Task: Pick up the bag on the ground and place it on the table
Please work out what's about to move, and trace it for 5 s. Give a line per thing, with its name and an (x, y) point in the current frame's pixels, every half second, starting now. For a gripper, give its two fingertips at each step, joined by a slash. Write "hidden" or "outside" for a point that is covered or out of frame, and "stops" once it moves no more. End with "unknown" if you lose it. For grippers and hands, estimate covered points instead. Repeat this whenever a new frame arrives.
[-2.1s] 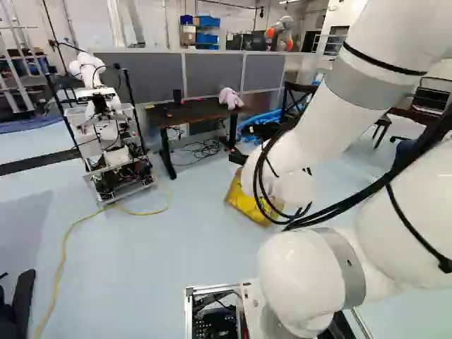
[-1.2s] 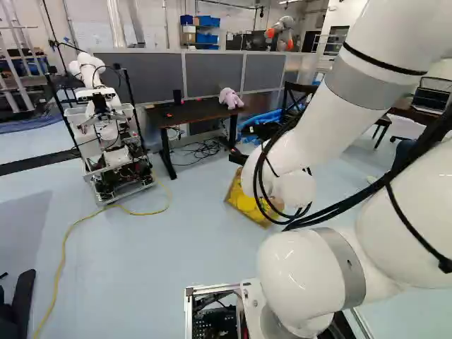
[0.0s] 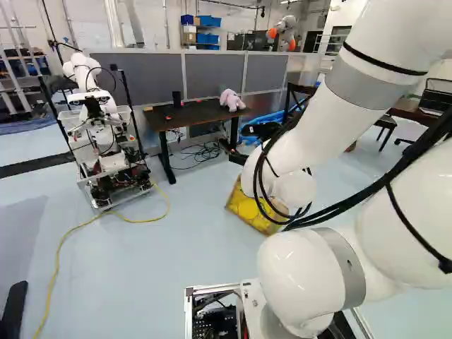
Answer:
brown paper bag with yellow lemon print: (256, 204) (251, 210) (243, 218) (235, 227) (233, 233) (231, 240) (230, 244) stops
robot's right gripper: (234, 152)/(264, 151) (234, 152)/(264, 151) (234, 152)/(264, 151) (234, 152)/(264, 151) (234, 152)/(264, 151) (233, 150)/(263, 149) (231, 149)/(259, 148) (224, 160)/(251, 157) (220, 172)/(244, 167) (217, 184)/(240, 178) (216, 196)/(238, 188)

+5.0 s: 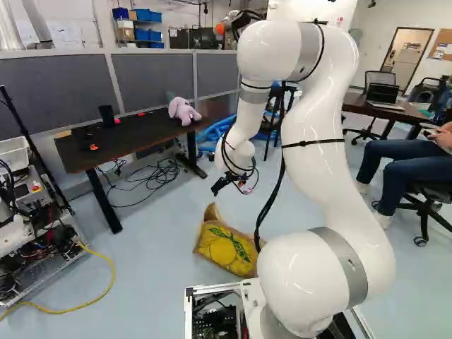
robot's right gripper: (216, 196)/(238, 188) (217, 204)/(238, 194) (217, 207)/(236, 195) (214, 209)/(232, 196) (211, 215)/(229, 202) (211, 223)/(229, 210) (212, 229)/(230, 216) (215, 233)/(232, 221) (218, 235)/(235, 224) (219, 238)/(237, 227) (218, 242)/(236, 231)

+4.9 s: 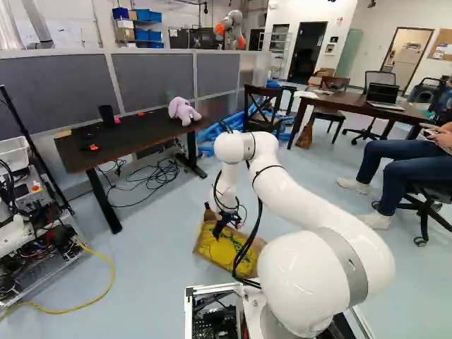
brown paper bag with yellow lemon print: (230, 244) (229, 245) (228, 245) (227, 244) (228, 242) (228, 240) (228, 239) (228, 239) (227, 238) stops
robot's right gripper: (219, 241)/(236, 230) (219, 244)/(235, 233) (225, 242)/(229, 240) (227, 238)/(228, 238) (227, 235)/(228, 234) (228, 231)/(228, 231) (227, 228)/(227, 228) (224, 228)/(225, 227) (223, 228)/(224, 228) (222, 228)/(223, 228) (223, 225)/(223, 224)

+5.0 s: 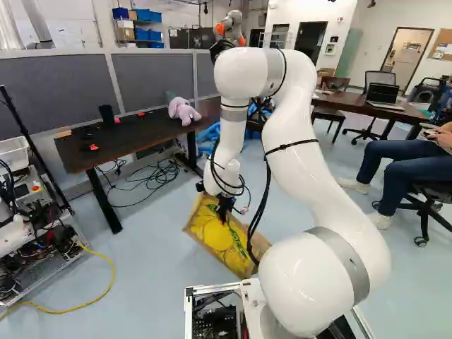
brown paper bag with yellow lemon print: (227, 235) (230, 233) (237, 229) (245, 219) (250, 209) (250, 202) (249, 196) (247, 190) (246, 184) (243, 177) (241, 171)
robot's right gripper: (223, 225)/(223, 224) (227, 221)/(227, 221) (233, 217)/(234, 216) (241, 210)/(242, 210) (242, 199)/(243, 198) (243, 190)/(244, 189) (244, 184)/(245, 184) (244, 179)/(245, 179) (243, 172)/(243, 172) (239, 165)/(240, 165) (236, 159)/(237, 159)

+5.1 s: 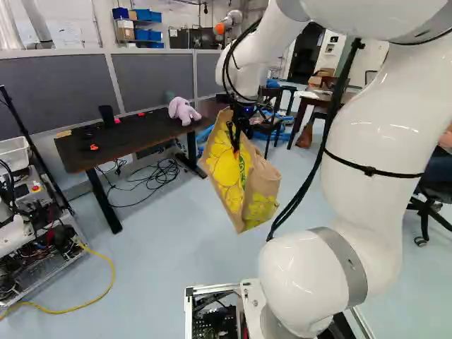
brown paper bag with yellow lemon print: (240, 170) (239, 164) (240, 158) stops
robot's right gripper: (236, 158)/(237, 158) (236, 150)/(237, 150) (236, 144)/(237, 144) stops

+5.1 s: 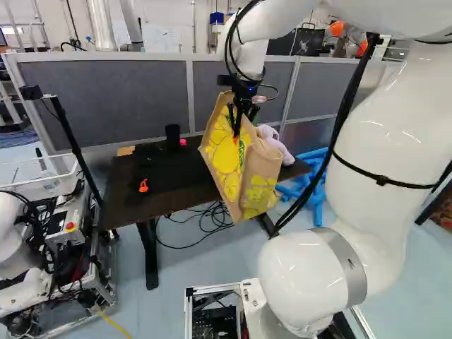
brown paper bag with yellow lemon print: (240, 158) (240, 158) (237, 154) (234, 148) (232, 144) (230, 145) (226, 150) (225, 154) stops
robot's right gripper: (236, 144)/(237, 144) (236, 144)/(237, 144) (235, 140)/(236, 140) (233, 135)/(234, 135) (231, 132)/(232, 132) (229, 133)/(230, 134) (223, 139)/(224, 139) (223, 143)/(224, 143) (213, 141)/(233, 141) (210, 132)/(237, 133) (211, 126)/(239, 127)

